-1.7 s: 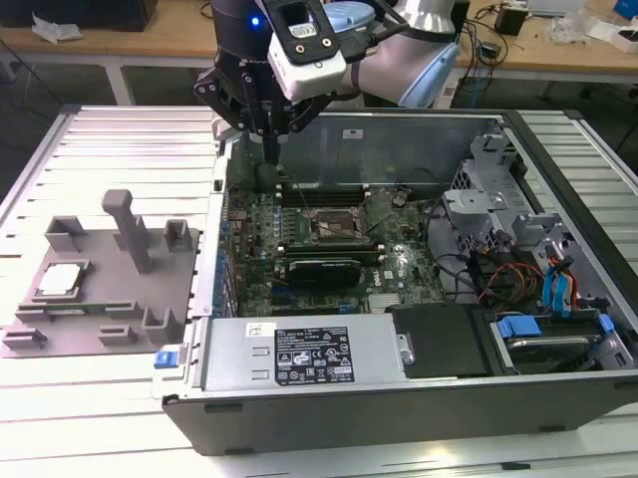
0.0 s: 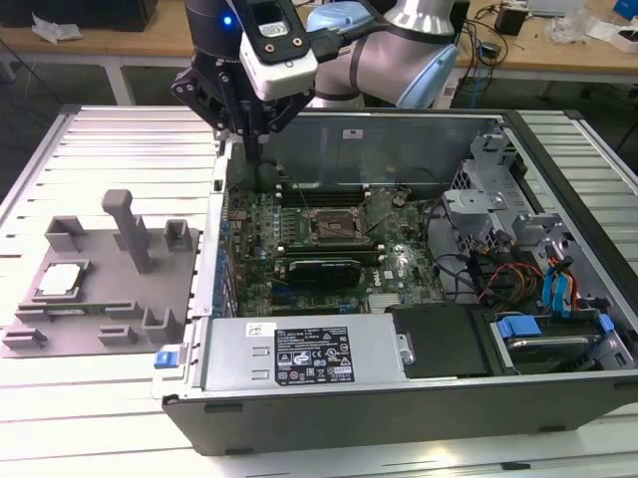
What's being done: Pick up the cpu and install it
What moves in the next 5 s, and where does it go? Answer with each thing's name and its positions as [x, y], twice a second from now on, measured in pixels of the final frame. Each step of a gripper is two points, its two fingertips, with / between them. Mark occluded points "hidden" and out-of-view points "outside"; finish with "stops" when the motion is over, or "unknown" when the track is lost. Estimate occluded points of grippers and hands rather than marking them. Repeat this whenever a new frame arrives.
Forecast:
gripper: [255, 161]/[254, 161] [250, 161]/[249, 161] [243, 161]/[242, 161] [235, 161]/[235, 161] [226, 161]/[225, 161] [219, 161]/[219, 161] [210, 161]/[209, 161] [199, 161]/[199, 161] [189, 161]/[188, 161] [176, 161]/[175, 161] [165, 161]/[164, 161]

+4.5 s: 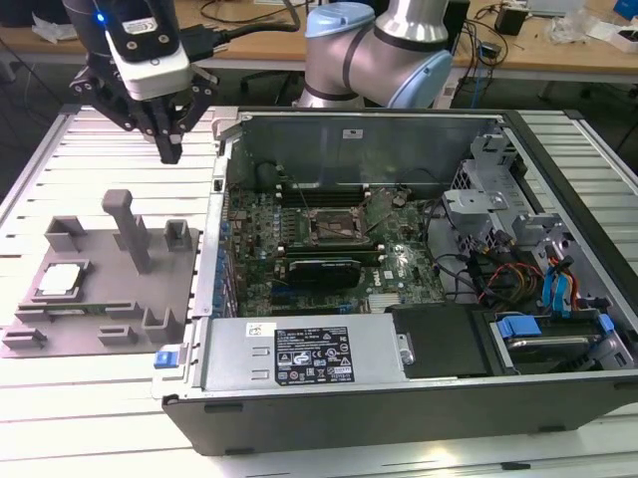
gripper: [176, 161]/[175, 161] [165, 161]/[164, 161] [152, 161]/[152, 161] [139, 161]/[138, 161] [127, 161]/[126, 161] [116, 162]/[115, 162] [106, 162]/[106, 162] [99, 162]/[98, 162] [93, 163]/[93, 163] [84, 167]/[83, 167] [74, 170]/[74, 170]

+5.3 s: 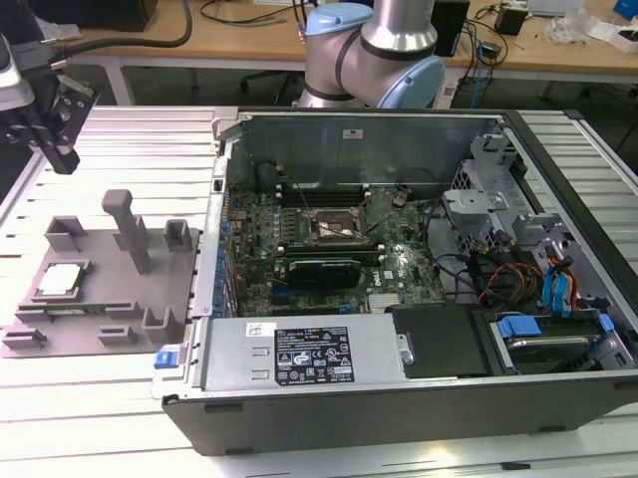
gripper: [70, 171]/[70, 171] [65, 172]/[64, 172] [61, 175]/[61, 175] [60, 178]/[59, 178] [58, 182]/[57, 182] [53, 188]/[53, 188] [50, 192]/[50, 192] [50, 199]/[50, 199] stops

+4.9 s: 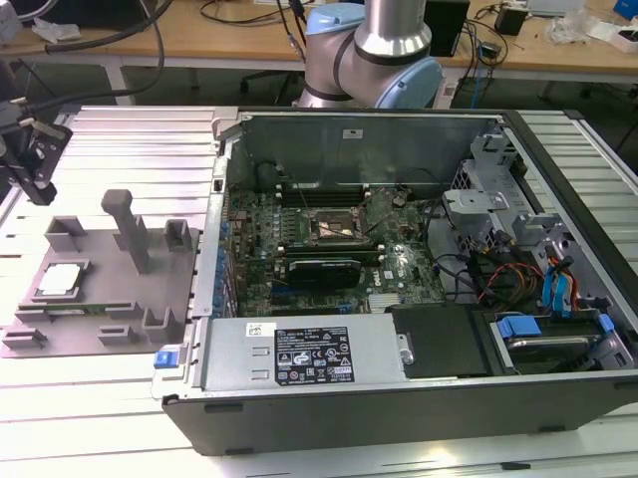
gripper: [48, 202]/[48, 202] [48, 202]/[47, 202] [47, 203]/[46, 203] [41, 207]/[41, 207] [38, 210]/[37, 210] [34, 213]/[33, 213] [30, 217]/[29, 217] [32, 226]/[31, 226] [35, 232]/[34, 232] [39, 241]/[39, 241] [43, 249]/[43, 249]

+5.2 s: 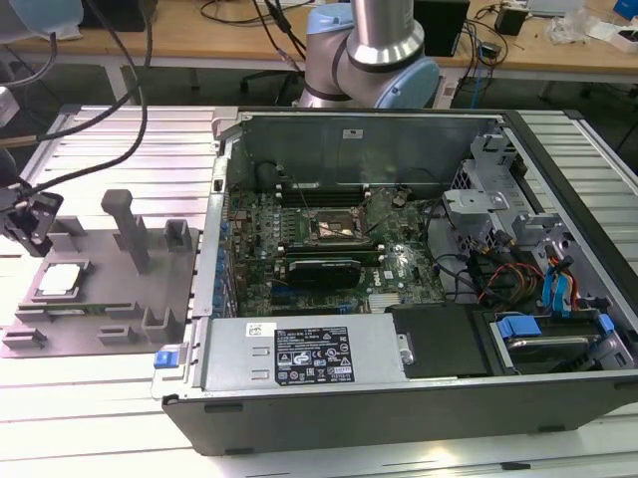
gripper: [44, 253]/[44, 253] [47, 260]/[46, 260] [49, 266]/[48, 266] [52, 272]/[52, 272] [56, 277]/[56, 277] [56, 278]/[56, 278] [63, 278]/[50, 278] [72, 277]/[39, 277] [77, 276]/[31, 276] [81, 281]/[35, 281] [84, 282]/[39, 282]

